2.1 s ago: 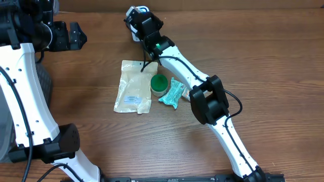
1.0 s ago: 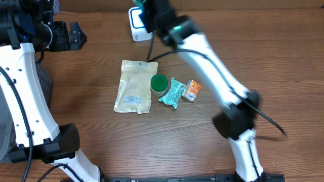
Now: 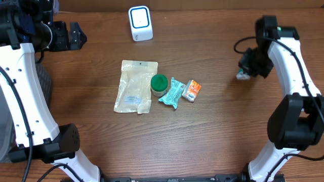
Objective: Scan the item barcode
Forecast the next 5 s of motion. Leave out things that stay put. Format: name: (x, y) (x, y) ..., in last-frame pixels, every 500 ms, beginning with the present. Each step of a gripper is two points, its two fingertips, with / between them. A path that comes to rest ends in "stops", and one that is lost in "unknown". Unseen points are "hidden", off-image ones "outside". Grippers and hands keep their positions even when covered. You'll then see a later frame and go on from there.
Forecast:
teal tissue pack: (244, 73) (251, 82) (252, 81) hidden (252, 81) stops
robot's right gripper: (248, 77)/(248, 77) (247, 79)/(258, 86) (219, 63)/(231, 68) (194, 75)/(205, 80) (187, 79)/(197, 82) (185, 79)/(195, 83) (182, 85)/(190, 87) (185, 87)/(193, 89) (189, 97)/(192, 97) (192, 96)/(193, 96) (191, 95)/(195, 94)

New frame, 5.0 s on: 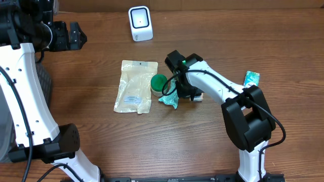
orange tissue pack: (195, 93) (196, 94) (188, 93) (182, 86) (189, 95) (196, 99) (197, 99) (198, 100) (198, 95) (201, 89) (201, 88)
robot's right gripper: (191, 95)/(195, 94) (195, 97)/(196, 97) (186, 93)/(186, 93) (183, 88)/(183, 88) (193, 101)/(193, 101) (200, 104)/(205, 107) (207, 98)/(213, 102) (200, 109)/(204, 112) (200, 104)/(202, 105) (207, 97)/(210, 97) (200, 91)/(209, 93)

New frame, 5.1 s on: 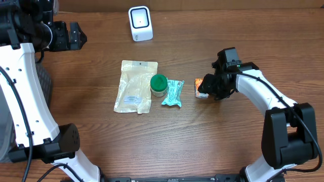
orange tissue pack: (201, 88) (201, 89) (200, 89) (195, 90) (185, 74) (181, 52) (181, 48) (187, 56) (195, 61) hidden hidden
robot's right gripper: (200, 90)/(208, 93) (203, 92)/(210, 95) (203, 94)/(207, 96) (198, 95)/(198, 95) (187, 73)/(187, 73) (183, 58)/(183, 58) (183, 54)/(183, 54) (188, 71)/(188, 71) (198, 42)/(198, 42) (155, 16)/(155, 16) (149, 14)/(149, 13)

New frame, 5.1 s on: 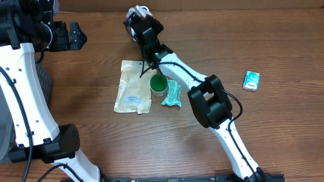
orange tissue pack: hidden hidden hidden (160, 11) (227, 43) (241, 75) (233, 79) (226, 84) stops
light teal wipes packet: (173, 93) (173, 93) (173, 93) (173, 93) (173, 93) (173, 93) (173, 93) (173, 93) (173, 93) hidden (182, 83)
robot's right gripper: (149, 17)/(150, 17) (148, 19)/(148, 19) (146, 17)/(146, 17) (171, 3)/(171, 3) (238, 57)/(238, 57) (245, 82)/(250, 85) (229, 71)/(239, 77) (180, 81)/(180, 81) (157, 100)/(157, 100) (170, 101)/(170, 101) (190, 98)/(190, 98)

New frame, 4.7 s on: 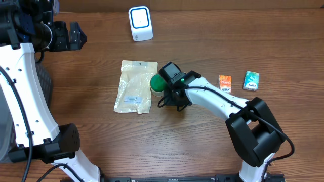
light teal wipes packet: hidden (182, 83) (183, 84) (183, 84) (182, 84) (193, 65) (195, 64) (192, 67) (173, 56) (159, 40) (153, 27)
robot's right gripper: (174, 101)/(174, 101) (192, 92)/(194, 93) (195, 76)/(207, 78) (187, 83)/(197, 85) (189, 83)/(189, 83) (202, 66)/(202, 66) (204, 68)/(204, 68) (198, 71)/(198, 71) (185, 67)/(185, 67) (160, 18)/(160, 18) outside

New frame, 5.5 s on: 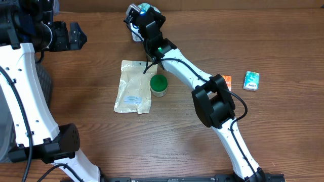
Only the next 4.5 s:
orange tissue pack: (224, 84) (224, 84) (224, 84) (224, 84) (224, 84) (224, 84) (224, 84) (234, 86) (239, 87) (239, 87)
light teal wipes packet: (147, 14) (148, 13) (147, 12) hidden (162, 1) (209, 56) (218, 82) (226, 80) (232, 78) (234, 75)
robot's right gripper: (153, 10)/(153, 10) (153, 9)/(153, 8) (151, 8)/(151, 8) (147, 7)/(147, 6) (178, 8)/(178, 8) (217, 63)/(217, 63) (225, 82)/(225, 82) (245, 84)/(245, 84) (237, 77)/(239, 77) (249, 78)/(251, 79)

